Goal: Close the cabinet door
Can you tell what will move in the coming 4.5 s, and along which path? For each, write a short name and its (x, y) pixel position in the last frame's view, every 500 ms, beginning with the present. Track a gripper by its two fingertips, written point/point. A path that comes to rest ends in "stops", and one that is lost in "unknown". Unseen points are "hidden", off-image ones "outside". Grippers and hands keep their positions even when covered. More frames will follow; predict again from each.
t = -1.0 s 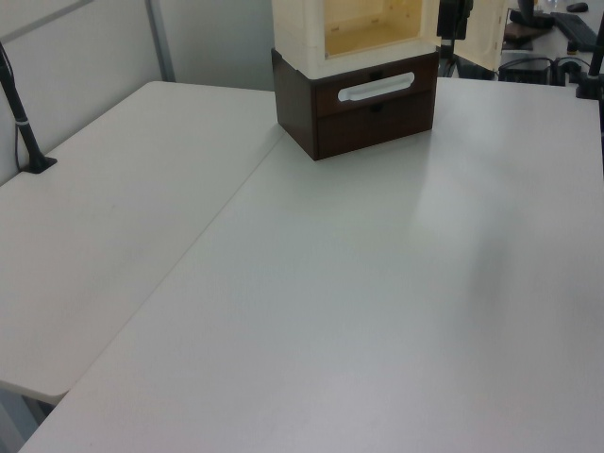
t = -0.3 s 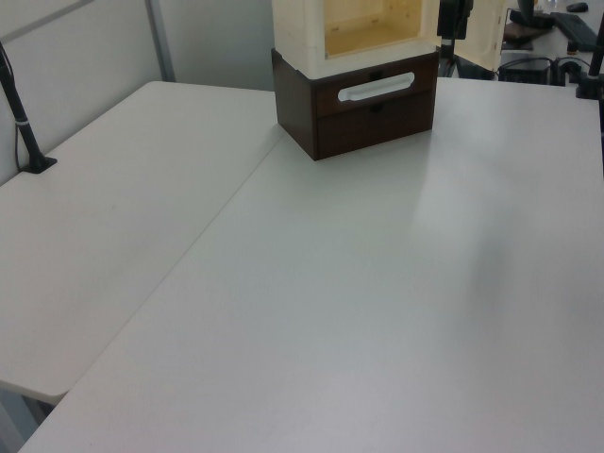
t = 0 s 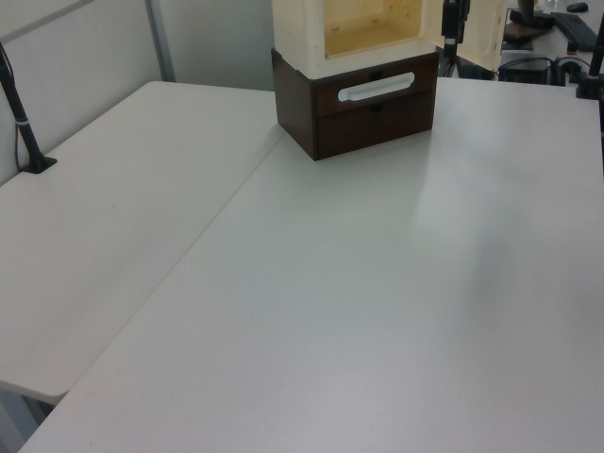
cream cabinet door: (467, 14) (467, 14) (467, 14) (467, 14) (466, 14) (407, 13) (378, 9) stops
gripper: (457, 42)/(450, 56) (456, 20)/(456, 20) outside outside outside outside outside outside (401, 43)/(401, 43) (450, 43)/(449, 46)

